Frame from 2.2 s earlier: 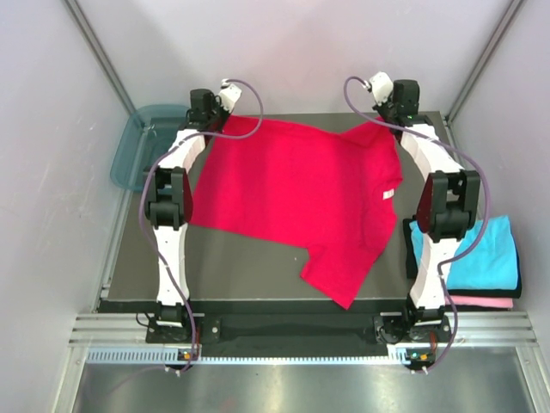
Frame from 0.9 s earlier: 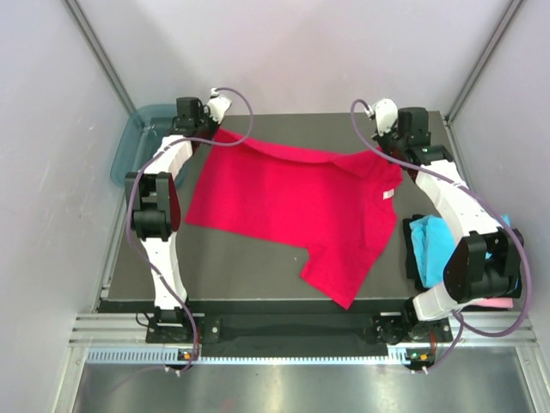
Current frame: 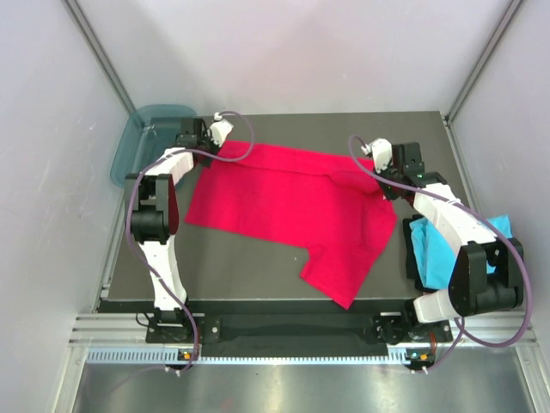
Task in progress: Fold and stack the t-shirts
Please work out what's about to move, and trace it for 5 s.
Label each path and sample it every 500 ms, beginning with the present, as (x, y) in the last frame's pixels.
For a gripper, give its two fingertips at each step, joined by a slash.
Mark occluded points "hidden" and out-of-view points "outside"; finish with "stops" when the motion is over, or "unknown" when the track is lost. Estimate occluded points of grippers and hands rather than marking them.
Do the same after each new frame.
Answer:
robot's left gripper: (211, 159)/(211, 159) (206, 161)/(206, 161) (203, 157)/(203, 157) (201, 160)/(201, 160) (195, 160)/(200, 165) (207, 148)/(208, 149) (215, 160)/(215, 160) (219, 163)/(219, 163) (223, 163)/(223, 163) stops
robot's right gripper: (387, 189)/(387, 189) (384, 180)/(384, 180) (381, 182)/(381, 182) (375, 187)/(375, 187) (374, 191)/(374, 191) (373, 195)/(373, 195) (375, 186)/(375, 186) (375, 172)/(383, 168) (353, 206)/(356, 203) (350, 206)/(354, 202) (350, 201)/(353, 197)

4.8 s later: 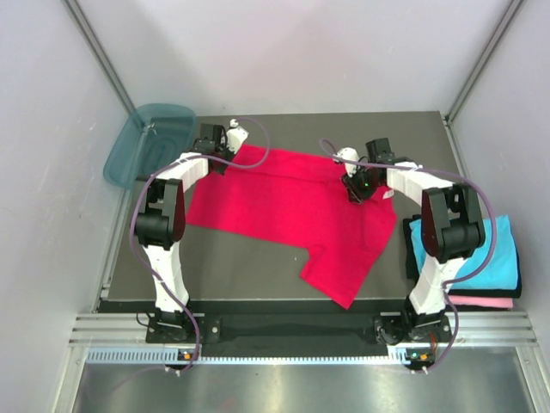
robot's left gripper: (223, 166)/(223, 166) (223, 166)/(223, 166) (223, 166)/(223, 166) (223, 166)/(223, 166) (223, 165)/(223, 165) (223, 164)/(223, 164) (223, 164)/(223, 164) (240, 166)/(244, 169) (303, 193)/(309, 192) (315, 204)/(320, 202) (321, 206)/(325, 204)
robot's right gripper: (350, 200)/(353, 196) (350, 201)/(353, 198) (350, 203)/(352, 200) (351, 203)/(351, 203) (341, 197)/(341, 197) (333, 206)/(334, 205) (333, 180)/(338, 177) (374, 200)/(380, 198) (378, 201)/(384, 199) (377, 204)/(382, 204) (373, 208)/(376, 208)

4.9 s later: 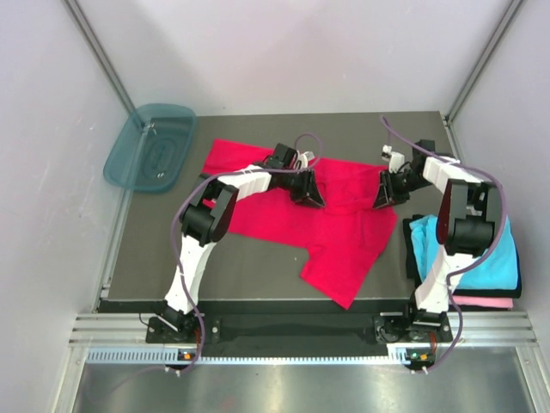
red t-shirt: (304, 205) (304, 205) (304, 205) (304, 205) (304, 205) (304, 205) (304, 205) (304, 205) (304, 205) (308, 194) (310, 186)
robot's left gripper: (320, 207)/(325, 205) (324, 209)/(328, 207) (328, 209)/(328, 209) (322, 202)/(322, 202) (321, 200)/(321, 200) (300, 186)/(304, 184) (241, 140)/(252, 143) (227, 155)/(239, 158) (227, 154)/(237, 158) (226, 144)/(237, 148) (226, 136)/(237, 140)
robot's right gripper: (375, 207)/(378, 207) (372, 207)/(375, 207) (373, 207)/(373, 207) (373, 211)/(373, 211) (370, 222)/(370, 222) (368, 213)/(374, 214) (387, 171)/(395, 170) (392, 171)/(400, 170) (395, 173)/(395, 173) (394, 150)/(394, 150) (395, 137)/(401, 136)

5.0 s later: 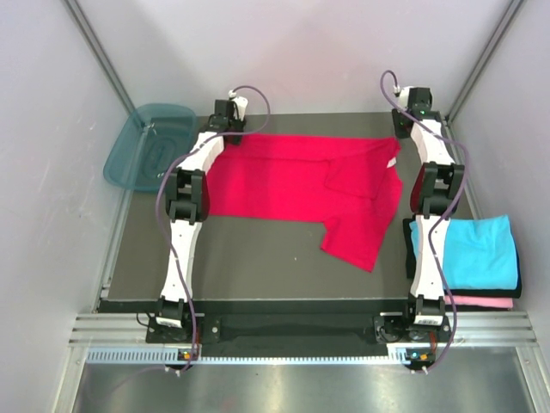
robot's left gripper: (225, 135)/(236, 139) (217, 122)/(230, 127) (217, 184)/(228, 187) (204, 206)/(215, 208) (198, 208)/(209, 209) (194, 213)/(205, 213) (193, 226)/(205, 223) (194, 215)/(202, 213) (195, 213)/(202, 211) (200, 214)/(205, 212) (200, 201)/(200, 201)
robot's right gripper: (398, 136)/(404, 135) (397, 141)/(406, 137) (363, 238)/(366, 228) (375, 266)/(375, 254) (374, 272)/(373, 262) (371, 270)/(371, 268) (372, 258)/(372, 258) (371, 257)/(371, 257) (371, 256)/(371, 256) (371, 256)/(371, 256) (375, 236)/(375, 236)

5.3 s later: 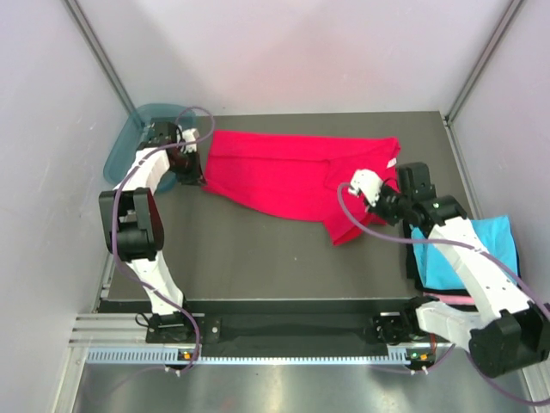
red t-shirt: (310, 179) (307, 167) (306, 164) stops
robot's left gripper: (207, 184)/(207, 184) (210, 158)/(210, 158) (212, 148)/(212, 148) (211, 148)/(211, 148) (204, 146)/(213, 146) (214, 164)/(220, 164) (216, 173)/(222, 174) (215, 173)/(221, 174) (214, 174)/(220, 175) (211, 173)/(218, 175) (207, 163)/(214, 166)
robot's right gripper: (377, 209)/(377, 209) (378, 159)/(378, 159) (368, 125)/(368, 125) (366, 120)/(366, 120) (368, 125)/(375, 120) (352, 153)/(359, 147) (345, 165)/(352, 158) (347, 163)/(349, 161) (344, 147)/(344, 147) (337, 138)/(343, 130) (374, 146)/(385, 139)

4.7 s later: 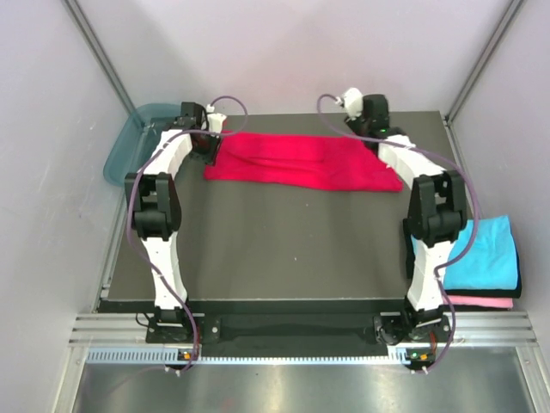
red t-shirt: (304, 161) (304, 161) (304, 161) (304, 162) (303, 167) (302, 173) stops
robot's left gripper: (208, 163)/(214, 166) (206, 168)/(214, 171) (208, 176)/(208, 176) (207, 179)/(207, 179) (206, 193)/(206, 193) (202, 209)/(205, 210) (213, 168)/(217, 170) (237, 178)/(241, 180) (238, 177)/(242, 180) (244, 175)/(248, 178) (249, 180)/(252, 182)
robot's right gripper: (364, 131)/(374, 123) (375, 158)/(386, 152) (390, 172)/(403, 167) (390, 185)/(402, 181) (398, 188)/(400, 188) (396, 189)/(401, 188) (396, 177)/(404, 174) (398, 178)/(407, 174) (392, 171)/(402, 166) (383, 179)/(391, 176) (382, 181)/(391, 177)

